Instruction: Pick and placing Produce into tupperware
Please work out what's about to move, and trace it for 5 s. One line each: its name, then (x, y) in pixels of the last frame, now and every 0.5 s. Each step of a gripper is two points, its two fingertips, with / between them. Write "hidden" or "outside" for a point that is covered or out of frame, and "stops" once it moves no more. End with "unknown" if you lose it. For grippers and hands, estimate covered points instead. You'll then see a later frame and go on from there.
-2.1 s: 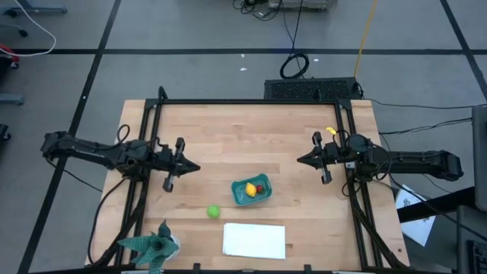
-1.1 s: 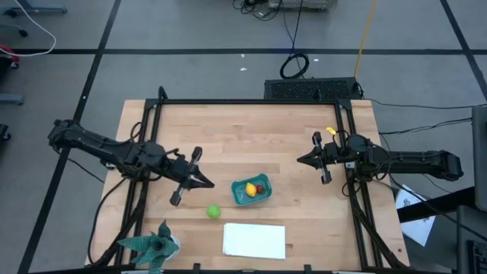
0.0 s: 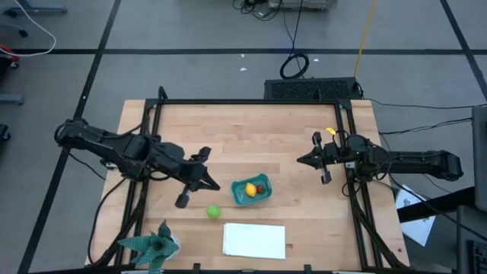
robot's left gripper: (220, 188)/(220, 189) (222, 186)/(222, 187) (224, 191)/(223, 193) (217, 192)/(217, 194) (215, 191)/(214, 193) (214, 191)/(214, 193) (214, 192)/(213, 195) (215, 186)/(211, 200) (215, 187)/(212, 202) (215, 187)/(213, 204) (215, 194)/(214, 211)

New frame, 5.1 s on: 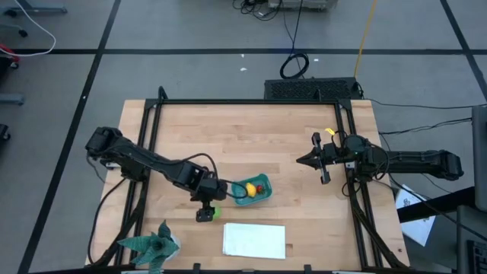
robot's left gripper: (215, 196)/(214, 213) (213, 201)/(212, 217) (215, 201)/(214, 217) (216, 202)/(215, 217) (216, 202)/(214, 218) (218, 204)/(215, 220) (217, 205)/(214, 221) (214, 204)/(211, 220) (214, 205)/(210, 220) (213, 207)/(210, 217) (209, 198)/(206, 209)

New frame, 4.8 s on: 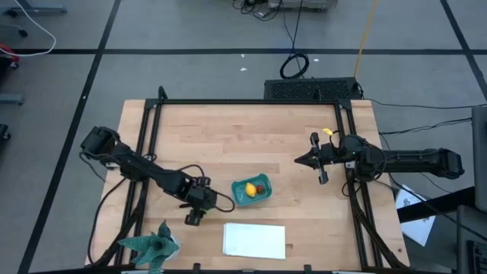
green lime: hidden hidden (205, 192) (204, 182) (203, 174) (204, 172) (209, 170) (222, 170) (236, 170) (249, 173) (259, 179)
robot's left gripper: (209, 201)/(206, 213) (209, 192)/(206, 204) (213, 185)/(209, 197) (211, 175)/(207, 188) (209, 166)/(206, 179) (210, 164)/(206, 177) (214, 163)/(211, 176) (222, 163)/(220, 175) (239, 163)/(236, 176) (251, 168)/(247, 180) (268, 176)/(263, 188)

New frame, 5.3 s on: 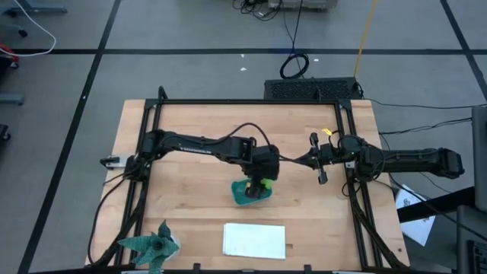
green lime: (266, 182) (264, 184) (263, 185) (263, 187) (263, 187) hidden hidden hidden hidden (257, 185) (255, 185)
yellow lemon: (250, 190) (250, 190) (250, 190) (250, 190) (250, 190) (248, 191) (243, 192) stops
robot's left gripper: (270, 179)/(266, 190) (267, 175)/(268, 187) (262, 177)/(263, 188) (263, 183)/(263, 194) (263, 183)/(264, 195) (263, 180)/(265, 192) (260, 182)/(263, 193) stops

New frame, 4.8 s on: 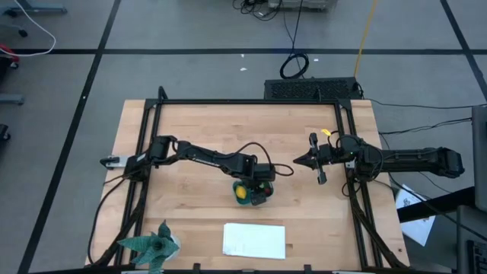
robot's left gripper: (258, 182)/(261, 192) (258, 180)/(261, 194) (258, 180)/(261, 194) (258, 180)/(261, 193) (257, 177)/(260, 190) (256, 175)/(259, 188) (257, 172)/(259, 184) (257, 176)/(258, 179) (255, 178)/(256, 178) (255, 178)/(255, 178) (253, 174)/(253, 174)

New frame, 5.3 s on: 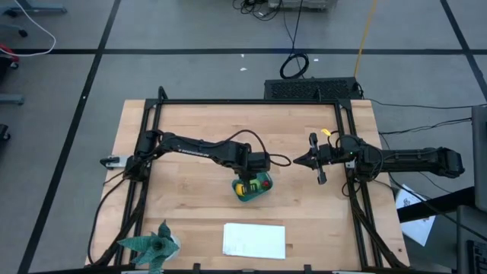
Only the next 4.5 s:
robot's left gripper: (253, 174)/(253, 174) (252, 168)/(252, 168) (239, 152)/(239, 152) (223, 141)/(223, 141) (211, 118)/(211, 119) (193, 95)/(193, 95) (190, 99)/(190, 99) (200, 126)/(200, 126) (203, 147)/(203, 147) (204, 161)/(204, 161)

